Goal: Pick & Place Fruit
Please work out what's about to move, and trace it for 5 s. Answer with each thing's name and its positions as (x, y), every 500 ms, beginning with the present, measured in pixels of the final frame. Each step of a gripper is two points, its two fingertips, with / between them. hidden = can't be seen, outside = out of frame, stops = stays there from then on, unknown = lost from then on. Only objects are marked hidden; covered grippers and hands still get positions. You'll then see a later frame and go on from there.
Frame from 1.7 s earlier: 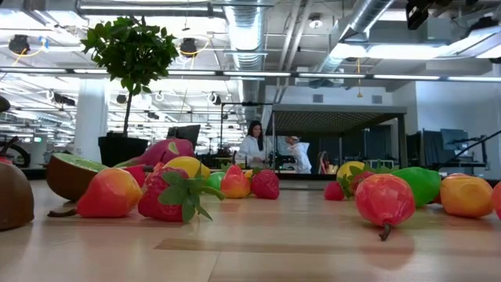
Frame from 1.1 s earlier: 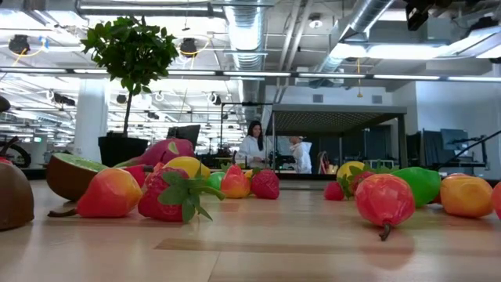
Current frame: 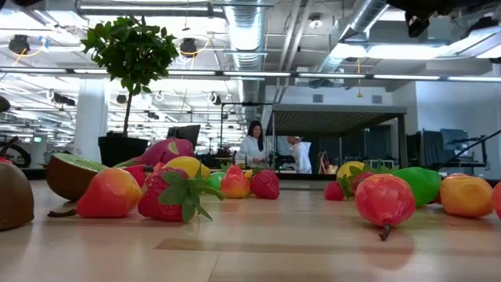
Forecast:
red and black colander: hidden hidden hidden hidden hidden hidden hidden (12, 79) (51, 72) (89, 64) (122, 57)
green-faced kiwi half: (78, 178) (78, 178) (78, 178) (78, 178) (78, 178) (78, 178) (78, 178) (87, 178) (133, 178) (179, 178) (188, 178)
red pear with dark stem: (2, 177) (2, 177) (2, 177) (2, 177) (2, 177) (2, 177) (2, 177) (11, 177) (61, 178) (111, 179) (121, 179)
robot's left gripper: outside outside outside outside outside outside outside (25, 7)/(29, 3) outside outside outside

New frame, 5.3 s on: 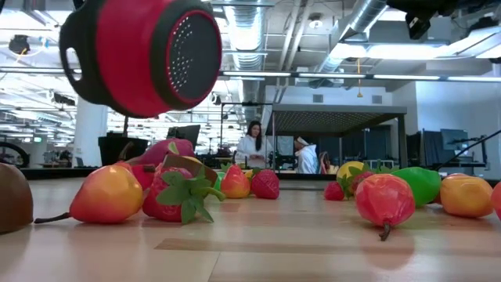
red and black colander: (141, 53) (177, 42) (213, 26) (235, 14) (258, 6) (272, 8) (288, 7) (298, 7) (300, 29) (302, 51) (295, 64)
robot's left gripper: outside outside outside outside outside outside outside outside (282, 7)/(283, 7) (294, 53)/(294, 53) (290, 50)/(291, 50)

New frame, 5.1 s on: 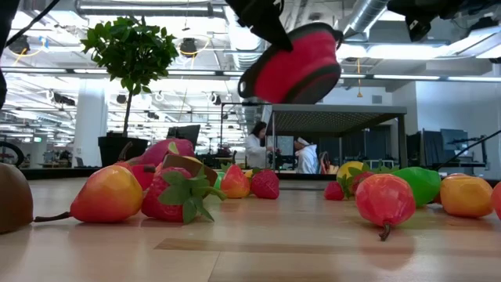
red and black colander: (293, 65) (300, 69) (311, 73) (304, 74) stops
robot's left gripper: (290, 50)/(291, 50) (294, 44)/(296, 45) (306, 17)/(311, 16) outside outside outside outside outside outside outside outside
robot's right gripper: (388, 8)/(388, 8) (388, 8)/(388, 8) (388, 8)/(388, 8) (388, 9)/(388, 9) (388, 9)/(388, 9) (388, 9)/(388, 9) (388, 9)/(388, 9) (388, 10)/(388, 10) outside (346, 14)/(346, 14) (355, 54)/(355, 54)

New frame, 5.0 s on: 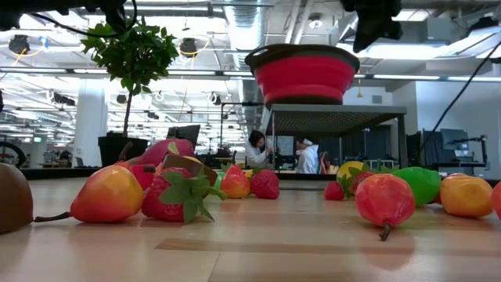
red and black colander: (303, 74) (303, 74) (303, 74) (303, 74) (313, 70) (306, 45) (309, 74) (304, 99) (307, 95) stops
robot's right gripper: (355, 54)/(355, 54) (367, 68)/(374, 72) (350, 57)/(364, 66) (345, 79)/(357, 86) (348, 89)/(352, 91) (333, 54)/(334, 54) (331, 76)/(332, 76) (323, 102)/(323, 103) (330, 105)/(330, 105) (329, 104)/(332, 106) (328, 103)/(335, 108)

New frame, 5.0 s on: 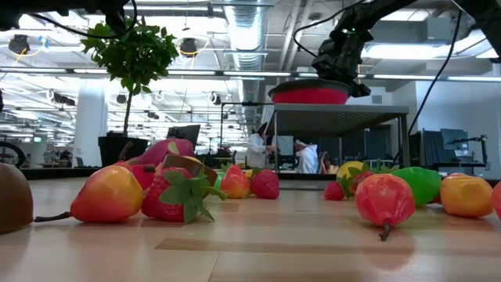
robot's right gripper: (328, 103)/(335, 108) (336, 84)/(346, 92) (353, 41)/(356, 47) (386, 19)/(387, 20) (410, 24)/(410, 24) (462, 39)/(462, 40) outside outside outside outside outside

